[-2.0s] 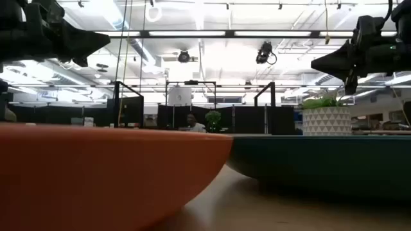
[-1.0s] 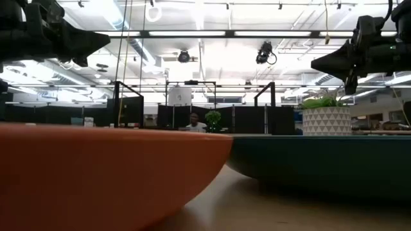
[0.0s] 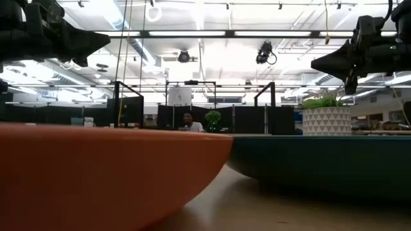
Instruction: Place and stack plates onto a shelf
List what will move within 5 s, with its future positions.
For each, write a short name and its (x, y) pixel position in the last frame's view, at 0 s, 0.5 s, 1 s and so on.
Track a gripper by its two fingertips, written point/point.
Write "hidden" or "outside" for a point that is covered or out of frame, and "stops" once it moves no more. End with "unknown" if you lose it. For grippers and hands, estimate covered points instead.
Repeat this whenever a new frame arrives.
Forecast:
beige plate: hidden hidden hidden hidden hidden hidden hidden hidden (246, 132) (227, 117) (226, 118)
robot's left gripper: (110, 41)/(109, 40) (110, 41)/(109, 40) (109, 32)/(108, 30) (103, 10)/(102, 8) (115, 21)/(114, 19) (119, 29)/(116, 23) (128, 42)/(127, 33) (135, 44)/(131, 35) (133, 38)/(126, 28) (132, 39)/(126, 29) (134, 44)/(128, 35)
robot's right gripper: (311, 64)/(311, 66) (311, 64)/(311, 66) (313, 43)/(312, 45) (305, 53)/(304, 55) (290, 90)/(288, 90) (288, 116)/(278, 114) (291, 146)/(279, 141) (292, 156)/(290, 155) (278, 130)/(277, 130) (242, 112)/(241, 112) (241, 130)/(241, 129)

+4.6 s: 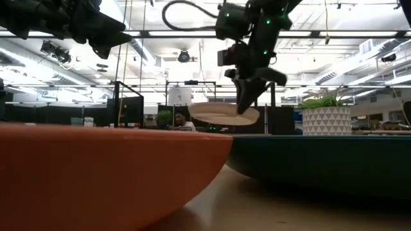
beige plate: (223, 114) (226, 119) (229, 125) (231, 130) (231, 130) (231, 130) (229, 130) stops
robot's left gripper: (132, 39)/(126, 29) (134, 46)/(129, 36) (135, 46)/(129, 37) (135, 40)/(131, 30) (136, 37)/(132, 28) (135, 40)/(130, 31) (135, 41)/(130, 32) (134, 43)/(130, 34) (134, 43)/(130, 34) (133, 46)/(129, 37) (135, 51)/(131, 43)
robot's right gripper: (239, 113)/(238, 113) (241, 130)/(240, 130) (234, 114)/(230, 112) (213, 128)/(200, 124) (195, 155)/(188, 150) (209, 124)/(208, 123) (216, 96)/(216, 95) (228, 123)/(227, 123) (226, 113)/(225, 112) (209, 108)/(210, 107) (197, 111)/(199, 109)

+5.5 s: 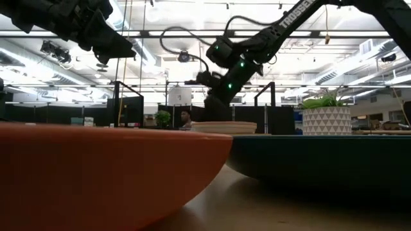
pale green plate: hidden hidden hidden hidden hidden hidden hidden (189, 76) (203, 94) (217, 112) (223, 121)
robot's left gripper: (136, 55)/(133, 48) (122, 74)/(118, 66) (94, 101)/(89, 93) (72, 154)/(67, 155) (83, 138)/(78, 139) (81, 157)/(77, 161) (112, 98)/(111, 97) (174, 76)/(173, 76) (205, 107)/(204, 107) (211, 121)/(209, 122) (213, 97)/(210, 98)
robot's right gripper: (198, 121)/(200, 119) (207, 101)/(208, 101) (203, 99)/(202, 98) (206, 98)/(205, 95) (207, 100)/(206, 97) (210, 101)/(209, 98) (223, 108)/(222, 104) (246, 96)/(245, 92) (264, 79)/(263, 77) (274, 78)/(273, 78) (274, 79)/(273, 78)

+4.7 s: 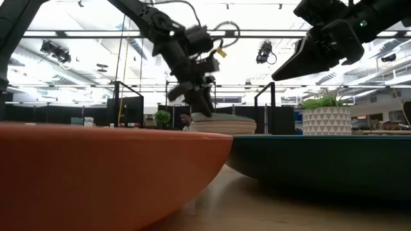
peach plate: hidden hidden hidden hidden hidden (306, 121) (248, 93) (222, 100) (224, 116) stops
robot's left gripper: (214, 113)/(210, 115) (200, 100)/(195, 98) (192, 98)/(184, 96) (184, 91)/(177, 91) (161, 78)/(153, 77) (168, 74)/(160, 73) (158, 40)/(151, 38) (140, 47)/(134, 43) stops
robot's right gripper: (274, 79)/(273, 78) (275, 80)/(274, 80) (322, 121)/(320, 121) (340, 145)/(339, 143) (352, 155)/(352, 154) (337, 123)/(337, 123) (262, 74)/(261, 74) (232, 103)/(232, 103) (233, 117)/(232, 116) (222, 99)/(221, 97) (224, 112)/(223, 109)

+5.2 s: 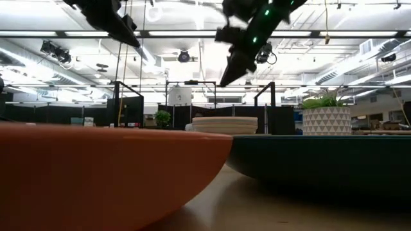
dark green plate: (340, 164) (340, 164) (340, 164) (340, 164) (340, 164) (350, 161) (305, 126) (270, 95) (254, 76) (245, 47) (211, 56)
robot's left gripper: (139, 48)/(133, 43) (112, 81)/(102, 71) (128, 79)/(118, 68) (133, 85)/(123, 76) (132, 87)/(121, 80) (134, 88)/(123, 82) (168, 75)/(155, 83) (202, 76)/(187, 102) (210, 70)/(198, 93) (201, 76)/(198, 81) (189, 72)/(188, 74)
robot's right gripper: (221, 86)/(221, 85) (235, 103)/(234, 103) (261, 111)/(257, 110) (302, 124)/(289, 128) (311, 132)/(299, 136) (316, 152)/(311, 153) (268, 126)/(268, 126) (251, 113)/(251, 113) (243, 105)/(243, 106) (240, 85)/(239, 89) (258, 17)/(257, 24)

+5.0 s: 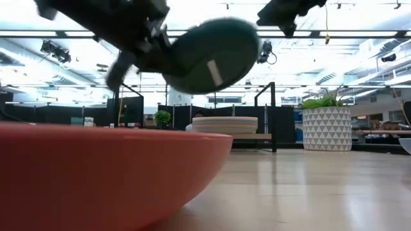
dark green plate: (211, 56) (177, 93) (160, 116) (157, 125) stops
blue plate: (408, 146) (408, 146) (408, 146) (408, 146) (408, 146) (408, 146) (402, 135) (375, 103) (338, 78) (319, 76) (309, 75)
robot's left gripper: (189, 72)/(188, 74) (173, 99)/(173, 101) (155, 116)/(154, 120) (163, 113)/(162, 121) (174, 99)/(171, 98) (177, 96)/(172, 97) (170, 83)/(156, 82) (203, 92)/(191, 107) (237, 74)/(230, 95) (244, 66)/(237, 87) (253, 65)/(243, 87)
robot's right gripper: (258, 17)/(257, 24) (260, 33)/(259, 38) (257, 38)/(256, 43) (259, 40)/(258, 46) (355, 97)/(343, 101) outside/(396, 133) outside (327, 114)/(327, 114) (313, 120)/(313, 120) (299, 113)/(299, 114) (291, 112)/(291, 112)

